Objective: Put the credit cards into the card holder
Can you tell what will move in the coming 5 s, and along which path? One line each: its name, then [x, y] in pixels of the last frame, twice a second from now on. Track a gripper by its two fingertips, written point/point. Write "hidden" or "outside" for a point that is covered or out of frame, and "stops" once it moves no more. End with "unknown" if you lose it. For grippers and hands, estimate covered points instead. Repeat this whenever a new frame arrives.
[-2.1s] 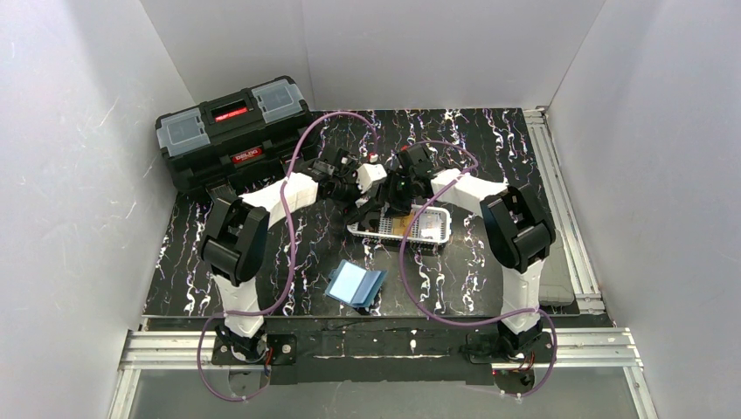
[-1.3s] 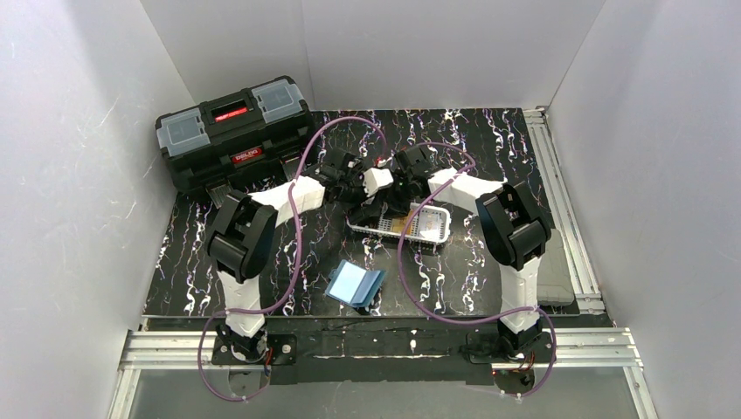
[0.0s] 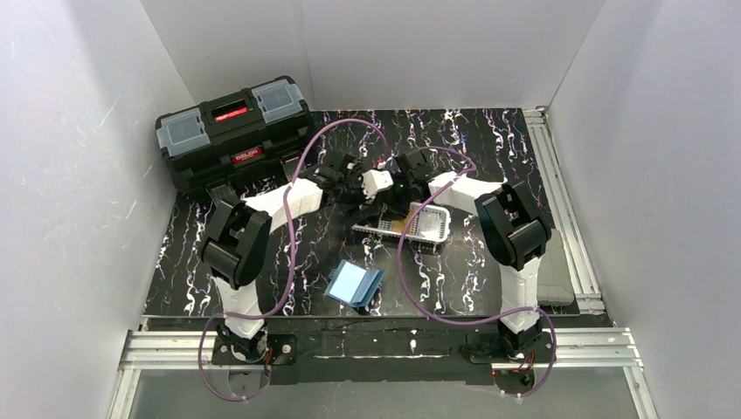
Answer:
left gripper: [355, 223]/[366, 220] [354, 225]/[364, 221] [353, 228]/[363, 223] [353, 231]/[363, 226] [353, 234]/[363, 228] [350, 229]/[360, 225] [346, 221]/[357, 220] [345, 222]/[356, 221] [344, 222]/[355, 220] stops

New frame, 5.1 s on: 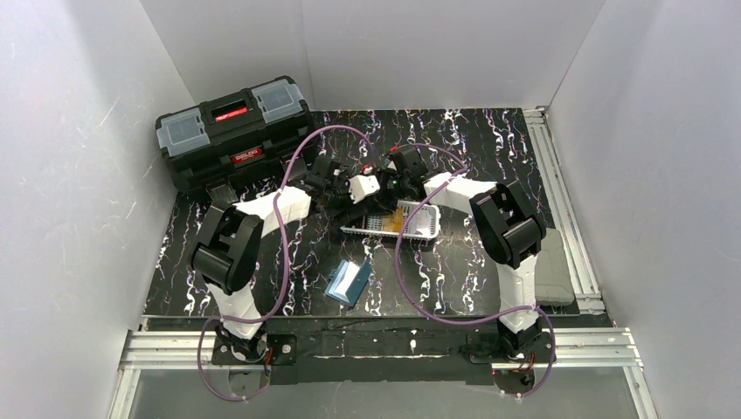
black credit card: [358, 219] [357, 218] [354, 217] [351, 216] [351, 215] [350, 213] [350, 212] stops
left gripper: [338, 223]/[350, 221] [337, 223]/[349, 220] [336, 220]/[347, 219] [330, 211]/[340, 210] [326, 203]/[335, 202] stops

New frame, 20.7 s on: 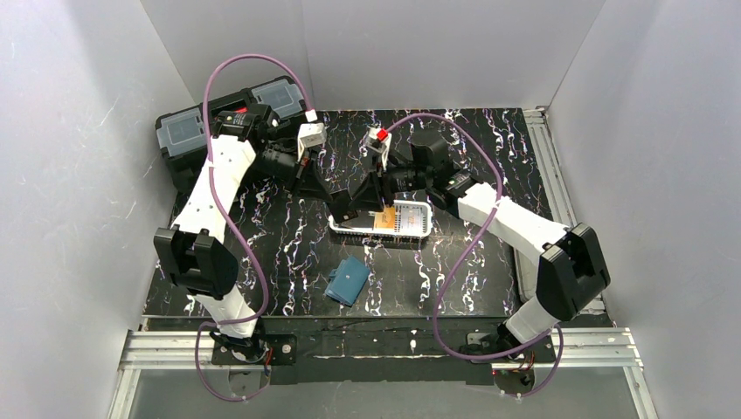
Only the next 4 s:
blue card holder: [347, 281] [347, 281] [347, 281] [347, 281] [347, 281] [347, 281] [346, 281] [339, 276] [333, 248]
black credit card: [342, 206] [344, 207] [352, 216] [366, 232] [382, 247] [381, 245] [382, 241] [386, 239] [387, 234]
left gripper: [330, 200]/[335, 197] [331, 201]/[336, 198] [321, 219]/[331, 219] [302, 252]/[322, 256] [303, 274]/[331, 268] [312, 274]/[339, 269] [325, 271]/[340, 267] [330, 259]/[336, 256] [330, 240]/[337, 238]
right gripper: [350, 205]/[364, 211] [349, 206]/[354, 210] [356, 214]/[361, 218] [371, 230]/[374, 234] [388, 243]/[391, 248] [386, 240]/[390, 245] [386, 238]/[390, 243] [390, 235]/[394, 240] [391, 230]/[395, 235]

